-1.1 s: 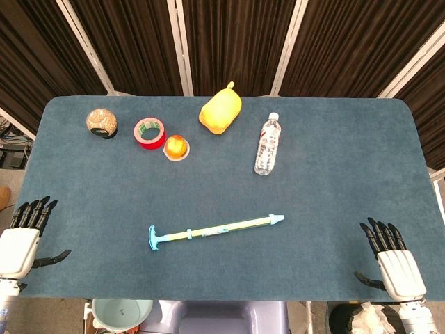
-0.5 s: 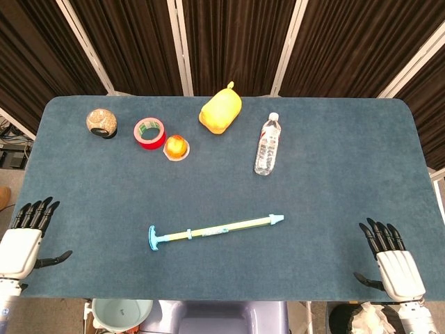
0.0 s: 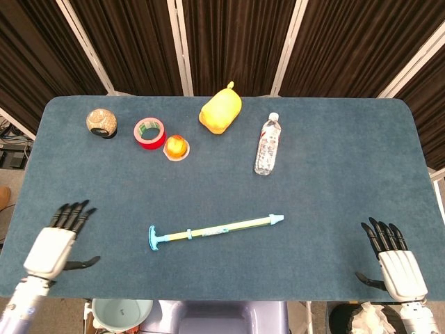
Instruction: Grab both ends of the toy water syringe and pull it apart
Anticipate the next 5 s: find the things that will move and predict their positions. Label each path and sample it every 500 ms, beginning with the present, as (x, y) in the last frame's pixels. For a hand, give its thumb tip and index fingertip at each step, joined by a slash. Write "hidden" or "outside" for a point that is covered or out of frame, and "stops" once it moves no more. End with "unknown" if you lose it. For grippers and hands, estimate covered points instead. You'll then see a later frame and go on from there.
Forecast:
yellow and blue toy water syringe: (216, 229) (216, 229) (216, 229) (216, 229) (216, 229) (214, 226) (209, 213) (216, 216) (235, 233) stops
left robot hand: (99, 257)/(96, 209) (138, 253)/(137, 219) (172, 250)/(170, 224) (172, 248)/(169, 229) (174, 245)/(171, 231) (171, 242)/(169, 232) (168, 232)/(166, 223) (176, 233)/(174, 222) (187, 240)/(188, 229) (189, 238)/(189, 227) (189, 236)/(189, 227)
right robot hand: (356, 273)/(362, 223) (356, 273)/(362, 223) (357, 273)/(362, 223) (357, 273)/(363, 223) (357, 273)/(364, 223) (358, 273)/(365, 223) (356, 275)/(361, 225) (355, 276)/(360, 225) (353, 275)/(357, 227) (338, 271)/(337, 239) (319, 259)/(320, 237)

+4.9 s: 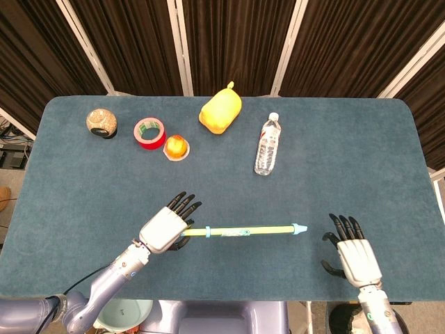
yellow and blue toy water syringe: (238, 232) (238, 232) (241, 232) (240, 233) (241, 232) (242, 227) (248, 218) (255, 212) (259, 213) (276, 215) (278, 220)
left robot hand: (189, 237)/(189, 227) (190, 236)/(190, 227) (192, 236)/(191, 227) (191, 236)/(191, 227) (191, 236)/(190, 227) (187, 235)/(185, 226) (174, 230)/(172, 221) (165, 228)/(163, 219) (164, 229)/(162, 220) (159, 241)/(173, 206) (147, 244)/(161, 198)
right robot hand: (322, 261)/(323, 239) (300, 248)/(300, 225) (290, 244)/(292, 227) (289, 240)/(291, 229) (293, 235)/(295, 224) (308, 228)/(310, 217) (333, 215)/(337, 204) (354, 208)/(358, 196) (361, 207)/(366, 196) (362, 218)/(374, 182) (355, 232)/(367, 188)

